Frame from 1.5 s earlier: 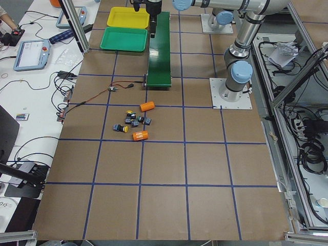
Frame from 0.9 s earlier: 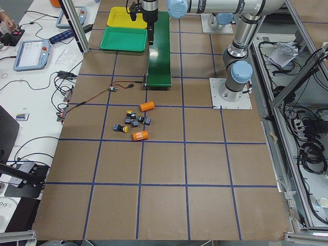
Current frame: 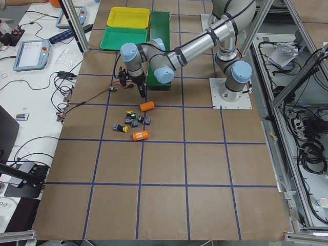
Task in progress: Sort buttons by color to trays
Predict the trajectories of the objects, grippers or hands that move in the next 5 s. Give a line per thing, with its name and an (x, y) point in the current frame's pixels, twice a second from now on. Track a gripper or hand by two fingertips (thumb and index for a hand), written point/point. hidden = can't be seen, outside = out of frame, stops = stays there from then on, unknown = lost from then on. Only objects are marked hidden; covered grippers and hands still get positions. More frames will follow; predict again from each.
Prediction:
plain orange cylinder: (147, 106) (147, 106) (147, 105) (147, 105) (148, 91) (151, 78) (156, 66) (157, 69) (158, 71) (159, 69) (159, 68)
human hand: outside outside outside outside outside outside outside outside (12, 16)/(14, 23) (13, 23)/(16, 26) (15, 29)/(18, 29)
robot's left gripper: (145, 97)/(142, 86) (147, 109)/(144, 98) (149, 112)/(145, 101) (149, 109)/(147, 103) (152, 97)/(149, 92) (157, 76)/(152, 73) (161, 67)/(155, 65) (163, 68)/(156, 67) (163, 72)/(157, 71) (164, 73)/(153, 70) (159, 78)/(148, 73)

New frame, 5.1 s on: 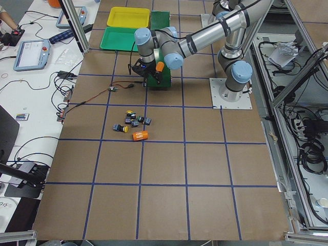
plain orange cylinder: (159, 67) (159, 66) (159, 64) (159, 62) (159, 61) (159, 59) (159, 57) (159, 55) (159, 54) (159, 52) (159, 50)
orange cylinder with white print: (140, 136) (140, 136) (140, 136) (140, 136) (140, 136) (140, 136) (140, 135) (140, 135) (141, 131) (141, 128) (143, 117)
robot's left gripper: (158, 86)/(148, 79) (154, 112)/(146, 102) (140, 121)/(137, 108) (137, 129)/(134, 116) (138, 134)/(135, 121) (139, 135)/(133, 123) (142, 137)/(134, 126) (144, 139)/(136, 128) (145, 140)/(137, 130) (145, 137)/(140, 131) (149, 118)/(143, 113)

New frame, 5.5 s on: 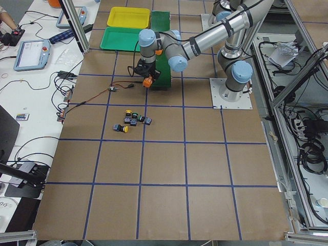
plain orange cylinder: (159, 49) (159, 47) (159, 46) (159, 44) (159, 42) (160, 40) (160, 39) (160, 37) (160, 36) (160, 34) hidden
orange cylinder with white print: (148, 81) (152, 74) (155, 71) (157, 69) hidden hidden hidden (159, 60) (159, 59) (159, 58) (159, 56)
green push button: (145, 120) (145, 120) (145, 120) (145, 120) (145, 120) (145, 120) (145, 120) (145, 117) (147, 105) (149, 92) (152, 80)
robot's left gripper: (153, 82)/(146, 79) (159, 71)/(152, 70) (162, 70)/(153, 70) (159, 75)/(147, 71) (158, 104)/(151, 93) (152, 120)/(152, 108) (144, 125)/(149, 114) (143, 125)/(147, 117) (143, 120)/(146, 115) (144, 102)/(149, 98) (149, 79)/(155, 77)

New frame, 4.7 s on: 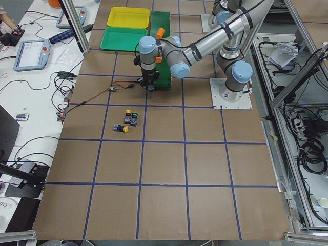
plain orange cylinder: (160, 33) hidden hidden hidden hidden hidden (160, 25) (160, 24) (160, 22) (160, 21) (160, 20)
orange cylinder with white print: (159, 57) (159, 55) (159, 53) (159, 51) (159, 50) (159, 48) (159, 46) (159, 45) (159, 43) (159, 41) (159, 40)
green push button: (150, 86) (155, 74) (157, 71) (158, 69) (159, 68) (159, 66) (159, 63) (159, 62) (159, 60) (159, 58) (159, 57)
yellow push button: (120, 128) (120, 128) (120, 128) (120, 128) (120, 128) (120, 128) (120, 128) (120, 128) (121, 126) (122, 124) (126, 117)
robot's left gripper: (146, 89)/(152, 87) (152, 74)/(158, 73) (155, 72)/(161, 71) (147, 69)/(160, 65) (134, 87)/(145, 78) (122, 114)/(126, 101) (123, 126)/(123, 113) (122, 131)/(122, 117) (121, 135)/(122, 122) (121, 132)/(122, 126) (127, 119)/(126, 113)

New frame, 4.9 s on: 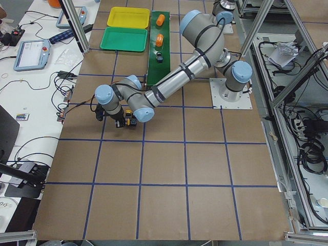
plain orange cylinder: (160, 20) (160, 19) (160, 17) (160, 16) (160, 14) (160, 13) (160, 12) (161, 11) (161, 10) (162, 9) (164, 9)
orange cylinder with white print: (159, 40) hidden hidden hidden hidden hidden hidden hidden hidden (159, 27) (160, 25)
green push button: (159, 57) hidden hidden hidden hidden hidden hidden hidden hidden (159, 42) (159, 41)
yellow push button: (122, 123) (136, 100) (149, 78) (153, 72) (156, 72) (158, 71) (159, 69) (159, 67) (160, 65) (160, 63) (160, 61)
robot's left gripper: (124, 125)/(123, 120) (141, 99)/(138, 94) (155, 78)/(151, 75) (158, 71)/(153, 70) (160, 72)/(155, 72) (164, 71)/(154, 71) (154, 78)/(144, 72) (139, 101)/(135, 89) (127, 119)/(133, 108) (125, 124)/(135, 114) (124, 123)/(134, 114)
robot's right gripper: outside outside outside outside outside outside outside (160, 2)/outside (158, 14)/(169, 11) (154, 26)/(165, 23) (154, 33)/(165, 30)

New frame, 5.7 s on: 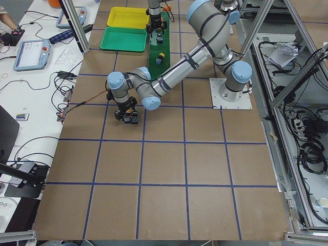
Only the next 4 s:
orange cylinder with white print: (160, 24) (160, 22) (160, 21) (160, 19) (160, 18) (160, 16) (160, 15) stops
green push button: (159, 38) (155, 35) (151, 31) hidden hidden hidden hidden hidden (137, 38)
yellow push button: (128, 117) (128, 117) (128, 117) (129, 111) (131, 99) (134, 88) (140, 80) (149, 74) (157, 70)
robot's left gripper: (124, 120)/(134, 110) (123, 120)/(132, 109) (123, 121)/(131, 111) (122, 122)/(129, 113) (122, 120)/(127, 114) (126, 99)/(132, 93) (144, 75)/(151, 71) (151, 73)/(157, 69) (153, 72)/(159, 68)
robot's right gripper: (152, 38)/(163, 35) (155, 39)/(161, 38) (152, 36)/(157, 35) (141, 31)/(146, 30) (136, 34)/(141, 34) (135, 35)/(140, 35) (132, 33)/(143, 33) (135, 30)/(146, 29) (143, 23)/(155, 22)

